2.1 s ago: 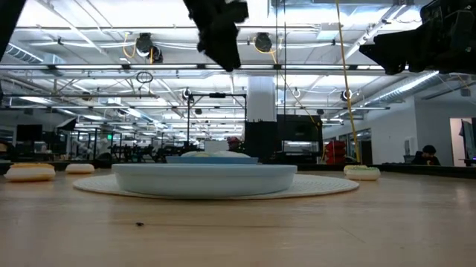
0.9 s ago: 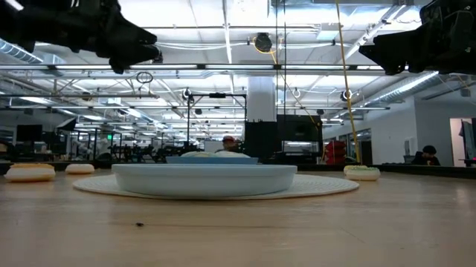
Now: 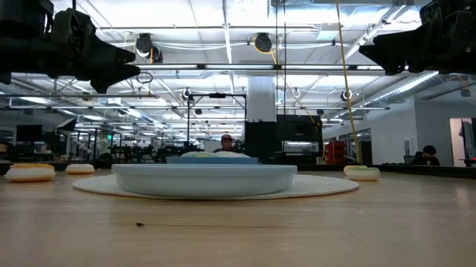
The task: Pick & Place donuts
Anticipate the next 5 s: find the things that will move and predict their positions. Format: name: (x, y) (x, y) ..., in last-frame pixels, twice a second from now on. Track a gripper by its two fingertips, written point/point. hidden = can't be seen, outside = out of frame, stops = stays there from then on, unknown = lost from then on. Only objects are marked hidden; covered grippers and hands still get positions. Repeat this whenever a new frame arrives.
robot's left gripper: (143, 69)/(139, 57) (132, 89)/(129, 79) (128, 93)/(126, 84) stops
robot's right gripper: (372, 67)/(362, 73) (372, 67)/(362, 73) (372, 67)/(362, 73) (378, 45)/(364, 63) (358, 74)/(357, 91) (342, 129)/(352, 131) (357, 166)/(364, 162) (354, 179)/(363, 173) (353, 187)/(364, 182) stops

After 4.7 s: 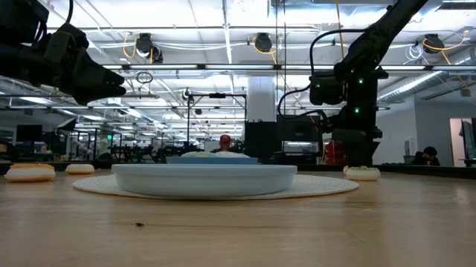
yellow-iced donut: (355, 171) (351, 164) (330, 145) (304, 123) (279, 95) (257, 45) (244, 9) (229, 12) (216, 62) (225, 112) (243, 143)
robot's right gripper: (353, 186)/(361, 182) (353, 183)/(358, 180) (318, 153)/(324, 158) (301, 135)/(305, 143) (273, 104)/(274, 113) (250, 41)/(247, 54) (237, 8)/(234, 23) (226, 2)/(221, 21) (194, 70)/(194, 85) (223, 132)/(223, 137) (238, 159)/(235, 161)

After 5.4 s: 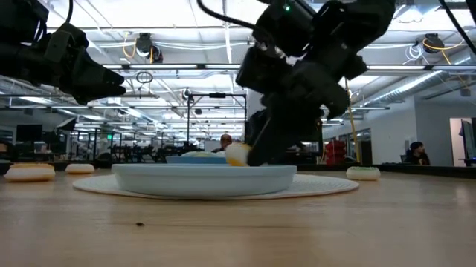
yellow-iced donut: (244, 156) (237, 165) (237, 171) stops
green-iced donut: (363, 174) (363, 174) (363, 174) (363, 173) (364, 170) (365, 167) (365, 170) (366, 173) (354, 170) (340, 165) (320, 157)
robot's right gripper: (235, 176)/(230, 178) (231, 188)/(226, 186) (237, 145)/(232, 146) (333, 151)/(327, 145) (370, 185)/(364, 174) (373, 192)/(367, 185) (361, 185)/(357, 178) (363, 195)/(358, 187) (358, 194)/(356, 188) (350, 190)/(349, 186) (301, 168)/(302, 171)

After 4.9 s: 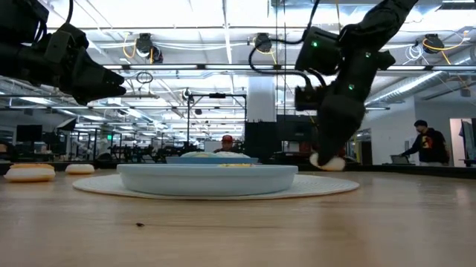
green-iced donut: (328, 162) (290, 137) (252, 112) (231, 119) (219, 147) (208, 162) stops
robot's right gripper: (313, 177)/(315, 178) (249, 101)/(248, 112) (225, 65)/(223, 76) (220, 164)/(217, 166) (218, 159)/(215, 160) (219, 140)/(217, 144) (268, 65)/(260, 81) (324, 17)/(312, 44) (395, 19)/(378, 48) outside/(377, 28) (364, 17)/(356, 26)

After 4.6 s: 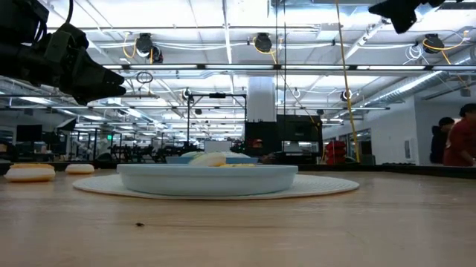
robot's left gripper: (128, 92)/(127, 83) (128, 92)/(127, 83) (128, 92)/(127, 83) (128, 92)/(127, 83) (128, 92)/(127, 83) (128, 92)/(127, 83) (131, 83)/(130, 72) (95, 131)/(108, 121) (68, 152)/(88, 152) (82, 174)/(100, 176) (77, 174)/(95, 176)
robot's right gripper: outside/(372, 19) (365, 21)/(358, 29) (375, 24)/(379, 40) (360, 68)/(360, 78) (393, 77)/(368, 89) (394, 85)/(369, 95) stops

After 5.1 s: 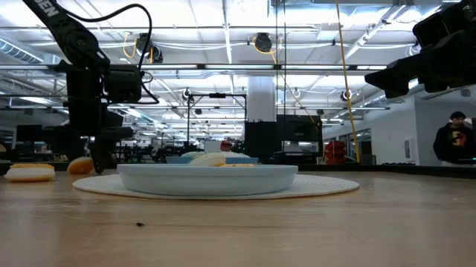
pale golden donut: (81, 166) (77, 167) (115, 129) (167, 104) (179, 141) (184, 157) stops
orange-iced donut: (30, 173) (30, 173) (30, 173) (30, 173) (30, 173) (30, 173) (30, 173) (30, 173) (33, 171) (39, 168) (51, 165)
robot's left gripper: (76, 174)/(94, 176) (76, 174)/(87, 176) (122, 143)/(122, 143) (192, 82)/(192, 82) (199, 154)/(197, 156) (204, 129)/(198, 140) (113, 121)/(112, 132) (37, 133)/(34, 147) (17, 155)/(26, 161) (22, 165)/(31, 170) (43, 167)/(53, 171)

